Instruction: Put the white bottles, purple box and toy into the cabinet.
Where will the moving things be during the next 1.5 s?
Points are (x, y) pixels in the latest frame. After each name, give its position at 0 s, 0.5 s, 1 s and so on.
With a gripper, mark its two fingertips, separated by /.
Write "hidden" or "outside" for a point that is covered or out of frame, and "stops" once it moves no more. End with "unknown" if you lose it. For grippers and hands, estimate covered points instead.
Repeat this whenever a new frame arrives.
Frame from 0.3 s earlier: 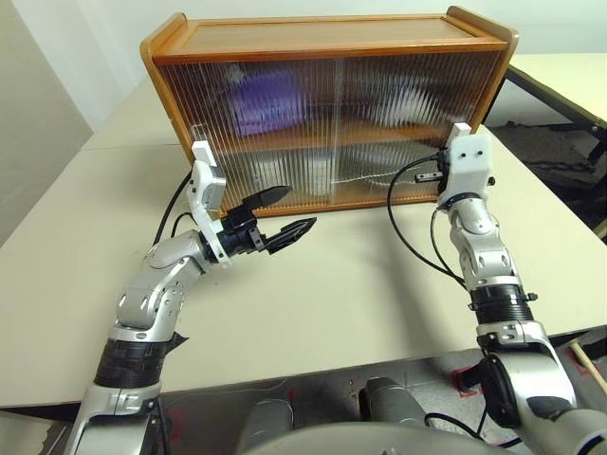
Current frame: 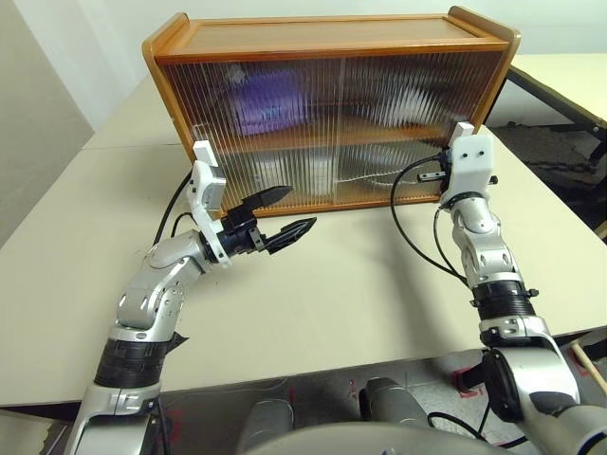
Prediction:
left gripper: (293, 188)/(317, 218) (292, 188)/(317, 218) (238, 203)/(269, 225) (190, 213)/(227, 227)
right gripper: (447, 149)/(472, 145) (429, 168)/(466, 163) (448, 184)/(487, 179) (459, 193)/(498, 188)

